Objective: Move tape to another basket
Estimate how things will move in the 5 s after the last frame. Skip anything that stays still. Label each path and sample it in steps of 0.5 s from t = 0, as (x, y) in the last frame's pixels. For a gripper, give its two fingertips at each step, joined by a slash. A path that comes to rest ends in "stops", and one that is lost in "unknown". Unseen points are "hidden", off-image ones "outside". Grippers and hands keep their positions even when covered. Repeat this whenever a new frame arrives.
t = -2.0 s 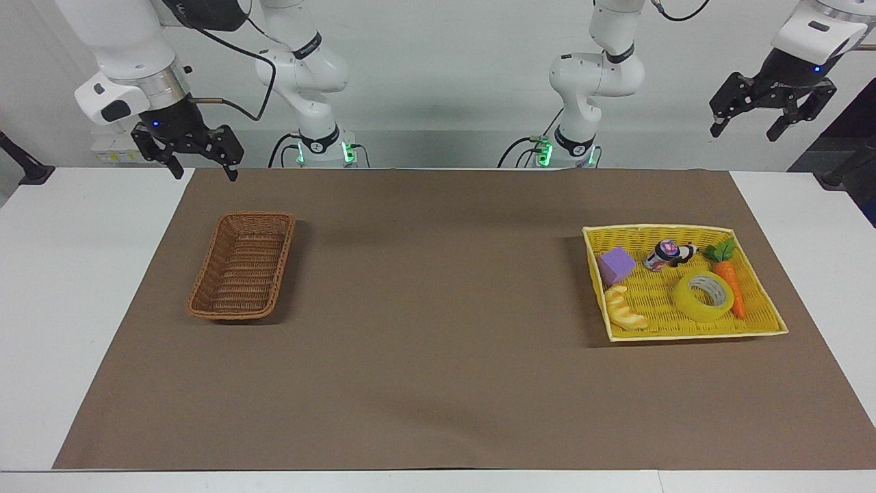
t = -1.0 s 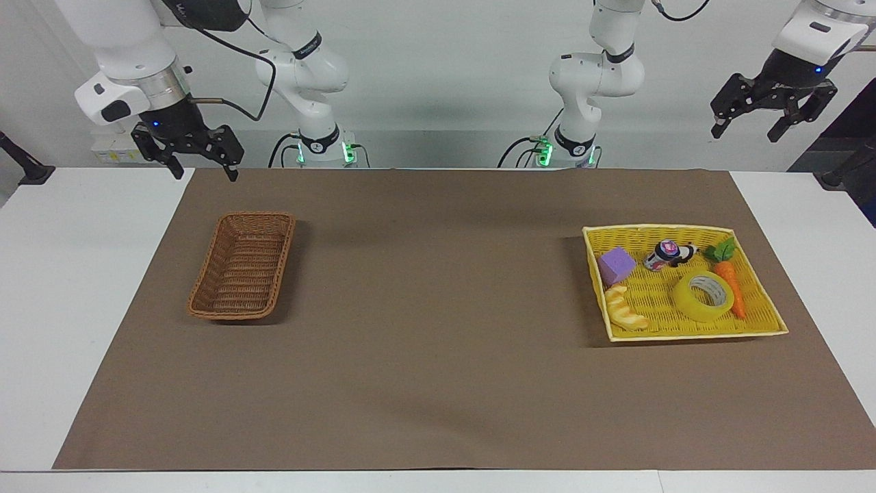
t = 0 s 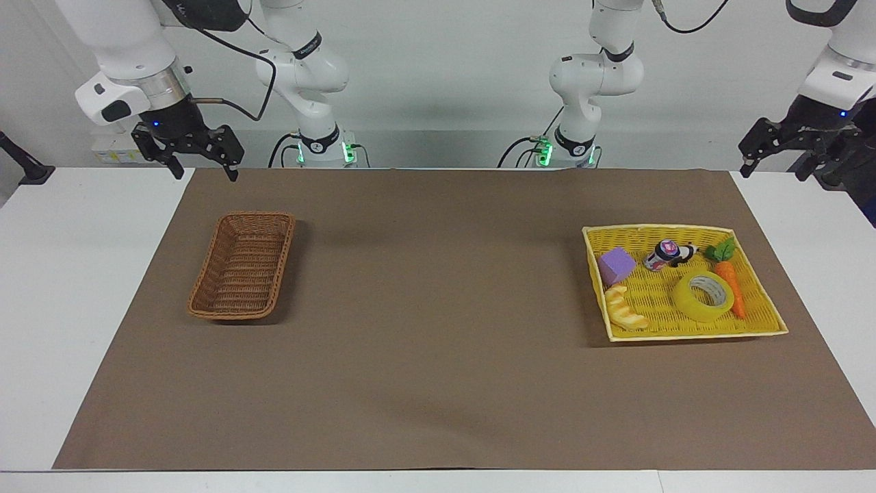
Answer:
yellow tape roll: (702, 296) (702, 296) (702, 296) (702, 296) (702, 296) (699, 298) (688, 285) (645, 268) (579, 256) (520, 246) (483, 240)
robot's left gripper: (748, 175)/(800, 178) (750, 237)/(800, 239) (735, 268)/(780, 271) (716, 292)/(757, 296) (705, 299)/(740, 303) (715, 302)/(724, 303) (713, 292)/(723, 293) (667, 270)/(677, 272) (590, 263)/(600, 265) (537, 251)/(545, 252) (494, 242)/(503, 243)
robot's right gripper: (182, 175)/(232, 177) (183, 175)/(233, 177) (180, 175)/(230, 178) (179, 175)/(229, 178) (181, 174)/(230, 177) (183, 173)/(232, 176) (185, 174)/(234, 176) (207, 179)/(253, 176) (255, 205)/(295, 194) (318, 240)/(349, 226) (382, 250)/(413, 233)

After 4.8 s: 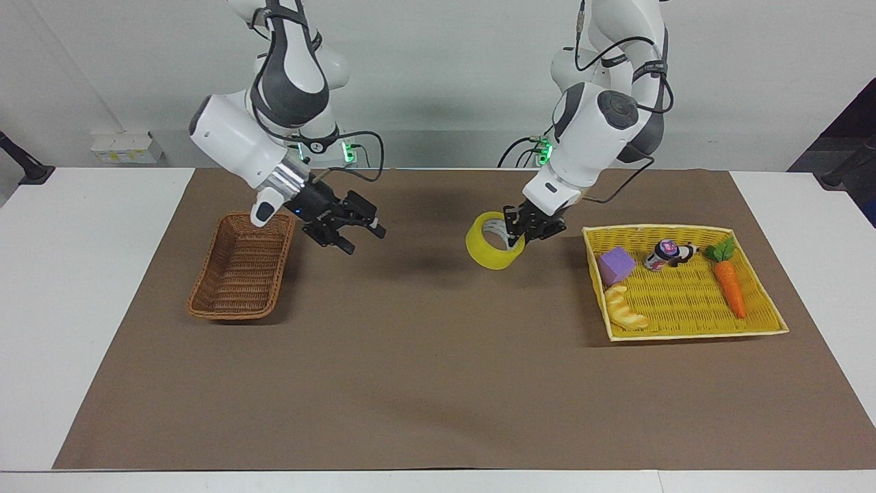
yellow tape roll: (494, 240) (468, 240) (463, 240) (459, 239) (457, 238) (456, 238) (456, 239) (456, 241) (455, 241) (444, 246) (416, 244)
robot's left gripper: (511, 245)/(519, 247) (483, 244)/(492, 245) (477, 244)/(485, 246) (474, 243)/(482, 244) (472, 242)/(480, 243) (472, 242)/(480, 243) (467, 241)/(487, 244) (474, 240)/(511, 246) (525, 237)/(563, 242) (599, 241)/(644, 244) (694, 208)/(747, 211)
robot's right gripper: (354, 251)/(383, 236) (407, 250)/(437, 233) (427, 253)/(455, 238) (439, 251)/(464, 237) (448, 251)/(459, 246) (451, 251)/(457, 248) (452, 251)/(455, 249) (452, 251)/(452, 251) (451, 251)/(451, 251) (440, 256)/(440, 256) (417, 251)/(417, 251)

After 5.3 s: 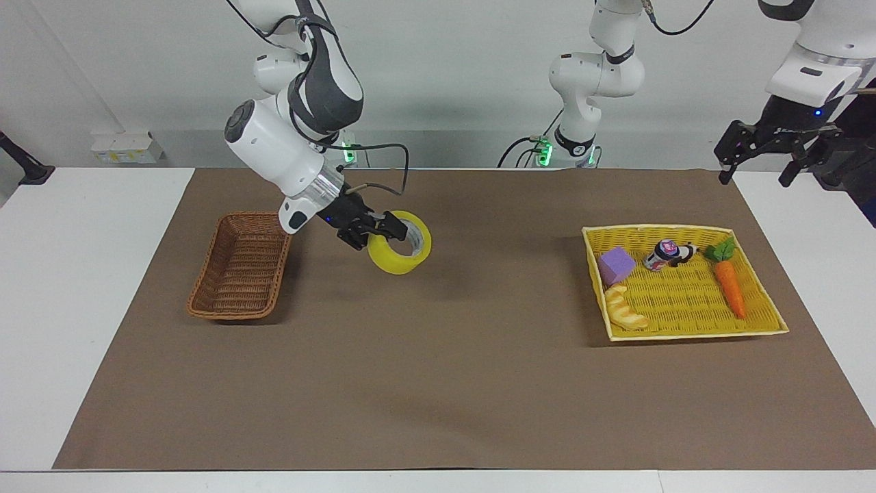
yellow tape roll: (400, 242) (362, 245) (300, 238) (262, 234) (245, 238) (240, 247) (234, 253) (227, 256) stops
robot's left gripper: (728, 181)/(784, 183) (755, 163)/(811, 165) (751, 156)/(807, 158) (740, 157)/(795, 159) stops
robot's right gripper: (392, 250)/(392, 250) (351, 251)/(351, 251) (291, 244)/(291, 244) (258, 238)/(258, 238) (223, 237)/(223, 237) (233, 250)/(237, 250) (201, 241)/(235, 241) (178, 232)/(222, 231) (199, 220)/(248, 222) (221, 203)/(272, 204) (215, 197)/(266, 198)

